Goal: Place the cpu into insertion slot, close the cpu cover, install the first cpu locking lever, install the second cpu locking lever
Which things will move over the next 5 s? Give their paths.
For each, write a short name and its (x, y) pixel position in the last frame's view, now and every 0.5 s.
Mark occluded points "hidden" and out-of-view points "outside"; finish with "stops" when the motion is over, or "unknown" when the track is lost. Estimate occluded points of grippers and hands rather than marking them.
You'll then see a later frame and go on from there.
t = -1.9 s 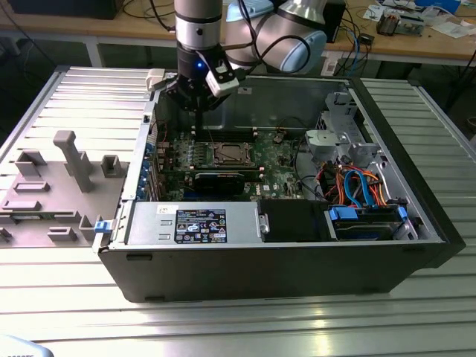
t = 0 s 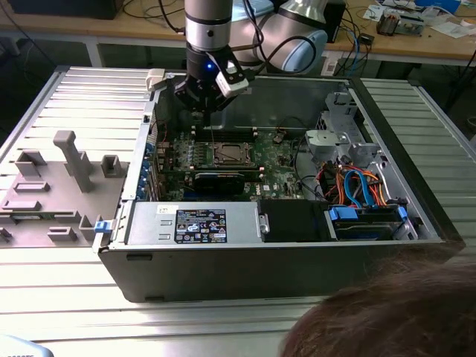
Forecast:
metal CPU locking lever: (212, 134) (212, 134) (213, 133) (213, 133) (214, 133) (214, 133) (214, 133) (217, 134) (220, 134) (224, 135) (228, 135)

